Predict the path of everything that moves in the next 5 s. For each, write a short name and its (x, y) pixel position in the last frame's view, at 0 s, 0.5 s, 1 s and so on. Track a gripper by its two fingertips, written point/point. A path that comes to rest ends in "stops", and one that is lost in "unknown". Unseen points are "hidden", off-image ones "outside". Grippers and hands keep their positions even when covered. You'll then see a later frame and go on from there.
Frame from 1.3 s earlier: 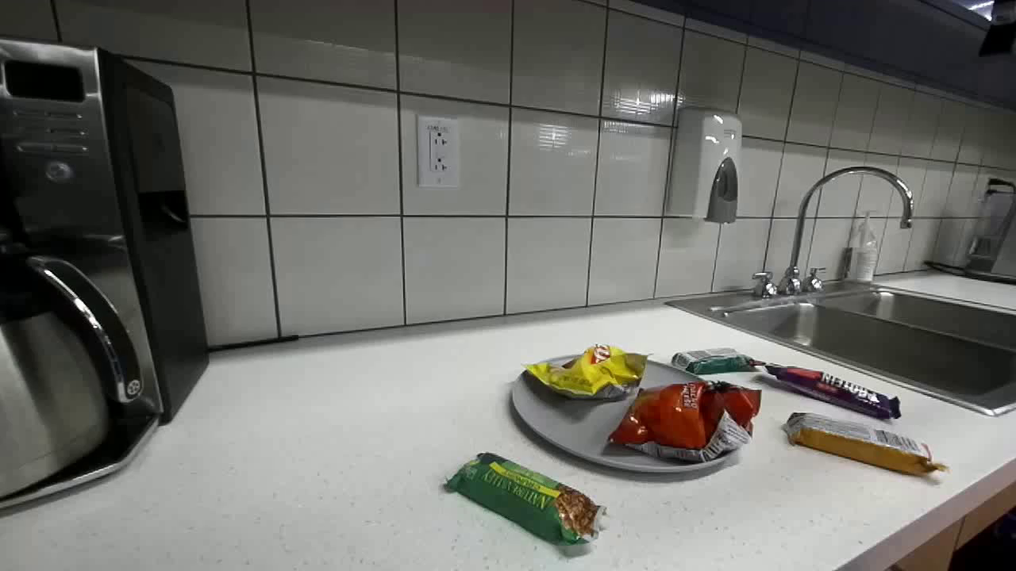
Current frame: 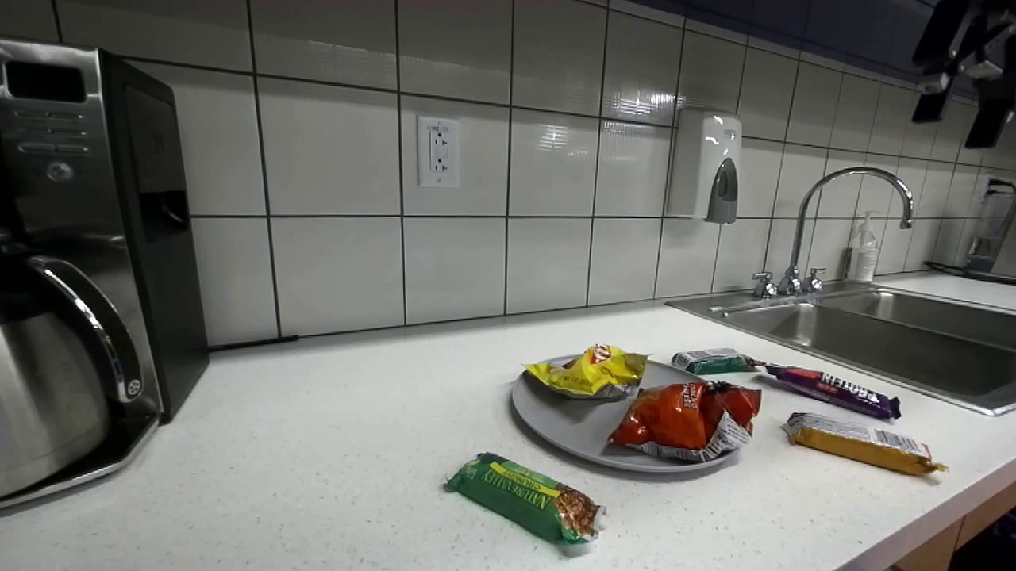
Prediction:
gripper: (974, 147)/(931, 124) (913, 185)/(870, 164) (858, 221)/(815, 202) (812, 253)/(772, 238) (777, 282)/(738, 272) (729, 294)/(687, 283) (683, 300)/(639, 290) (651, 315)/(601, 307) (629, 320)/(573, 312) stops

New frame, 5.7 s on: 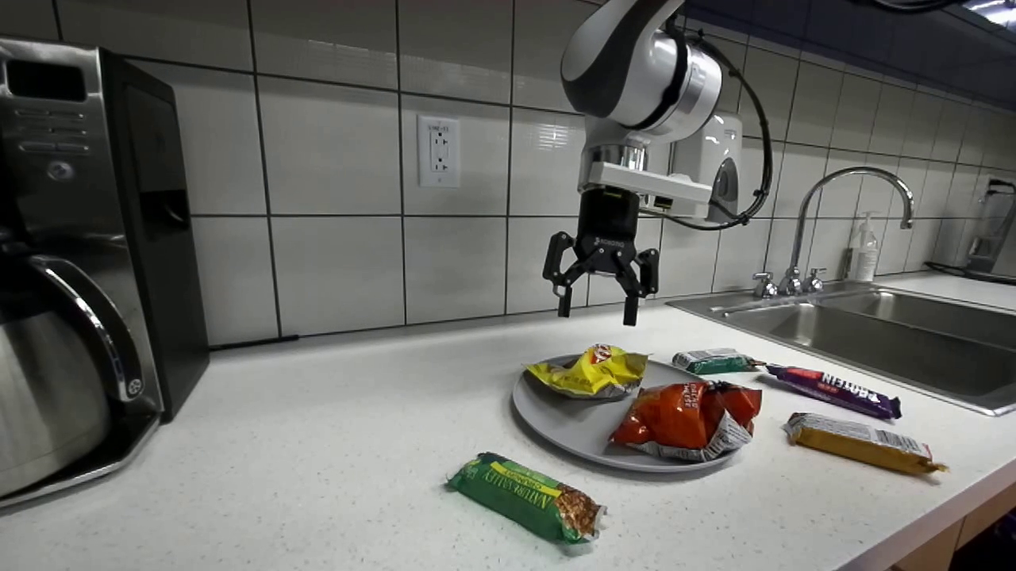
yellow chip bag: (587, 373) (587, 373) (587, 373) (587, 373) (587, 373) (586, 373) (579, 371) (569, 365) (550, 351) (525, 340) (502, 344)
gripper: (626, 326)/(567, 319) (622, 332)/(555, 328) (627, 335)/(558, 333) (618, 341)/(552, 337) (607, 348)/(542, 344) (604, 360)/(547, 358) (583, 363)/(564, 362) (573, 359)/(572, 359) (548, 339)/(547, 339) (526, 330)/(525, 330) (500, 334)/(500, 334)

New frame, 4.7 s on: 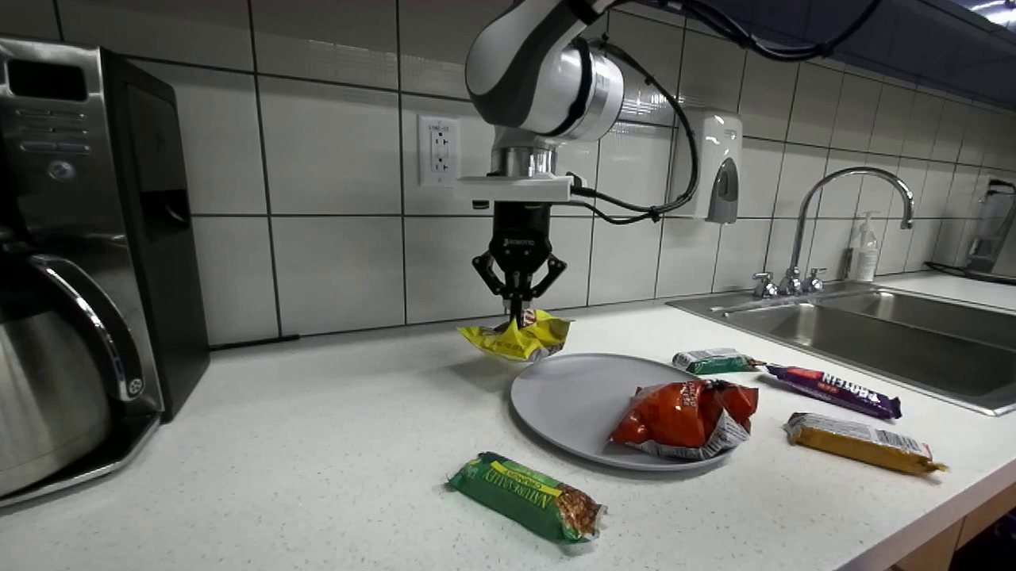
yellow chip bag: (518, 338) (494, 347) (489, 350) stops
gripper: (517, 328)/(517, 328) (494, 337)/(494, 337) (493, 339)/(474, 337) (506, 324)/(455, 320) (517, 310)/(458, 306) (541, 297)/(477, 293) (596, 292)/(525, 290) (656, 309)/(580, 311) (686, 327)/(607, 329) stops

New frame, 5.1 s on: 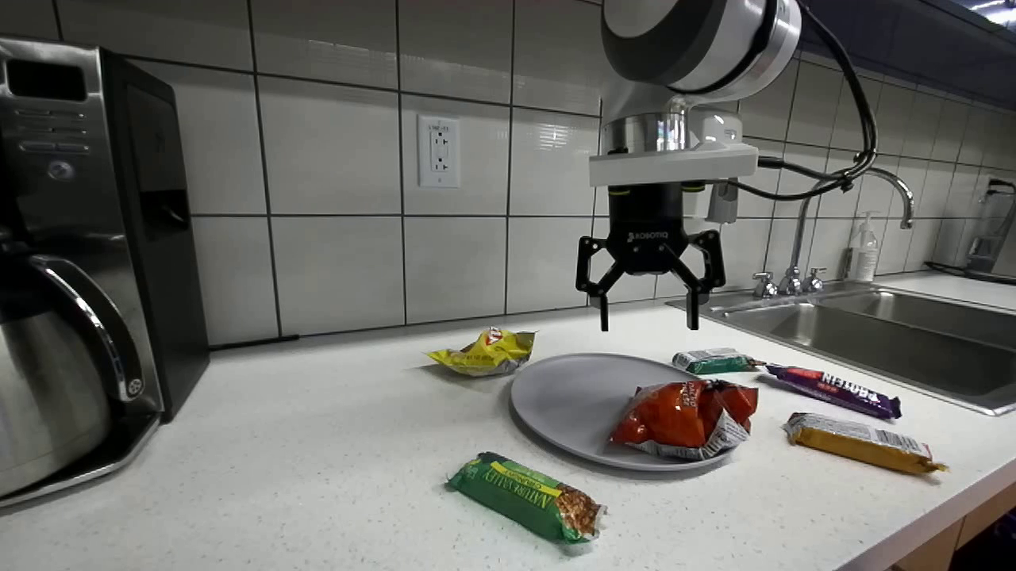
red chip bag: (686, 419) (686, 419) (686, 419) (686, 419) (686, 419) (686, 419) (686, 419) (686, 419) (679, 418) (668, 399) (641, 370)
gripper: (688, 328)/(608, 330) (684, 329)/(604, 331) (681, 315)/(600, 314) (705, 329)/(620, 326) (713, 354)/(624, 344) (728, 378)/(638, 364) (736, 385)/(646, 370) (725, 392)/(658, 380) (695, 389)/(682, 386) (683, 373)/(682, 373) (657, 336)/(656, 335)

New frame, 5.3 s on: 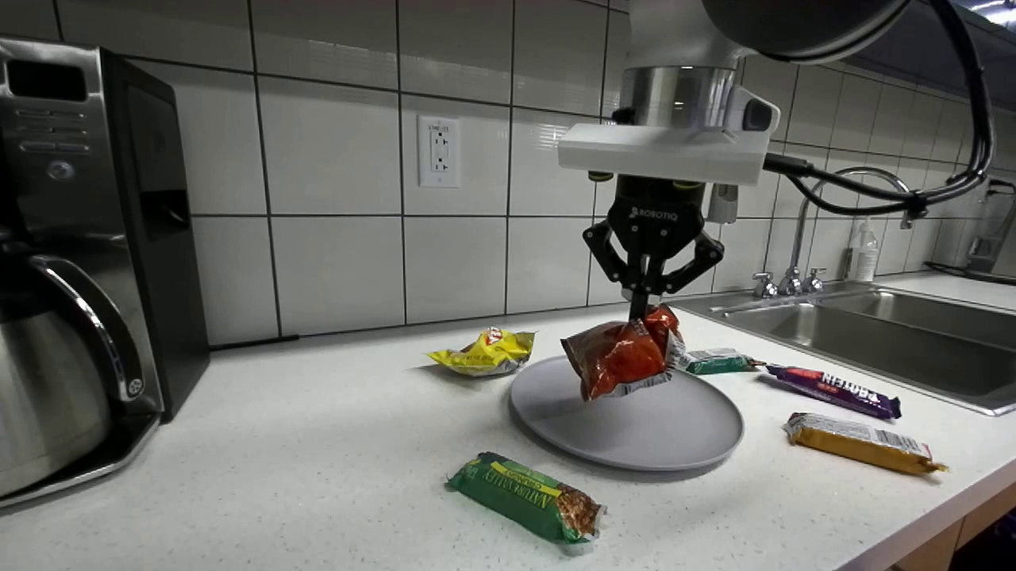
red chip bag: (622, 354) (582, 342) (541, 332) (496, 342) (471, 362) (454, 388) (447, 395) stops
gripper: (636, 321)/(635, 321) (594, 304)/(594, 304) (553, 301)/(552, 301) (506, 308)/(505, 308) (482, 329)/(481, 329) (462, 355)/(461, 355) (456, 364)/(448, 363) (466, 347)/(412, 338) (494, 299)/(403, 286) (553, 293)/(455, 290) (586, 300)/(491, 303)

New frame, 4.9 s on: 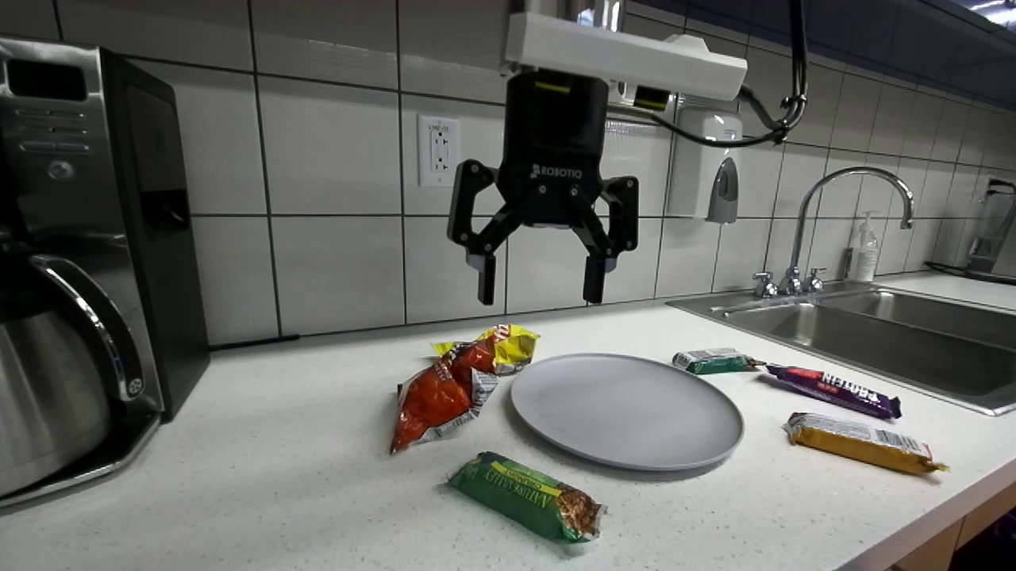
green granola bar: (525, 498) (525, 498) (525, 498) (525, 498) (525, 498) (525, 498) (525, 498) (525, 498) (525, 498) (528, 497) (515, 479)
gripper: (585, 300)/(490, 303) (586, 301)/(492, 304) (582, 311)/(489, 317) (579, 344)/(493, 360) (574, 381)/(498, 406) (569, 415)/(500, 451) (563, 441)/(502, 488) (550, 453)/(488, 503) (538, 464)/(489, 502) (525, 476)/(500, 496) (515, 461)/(489, 480)

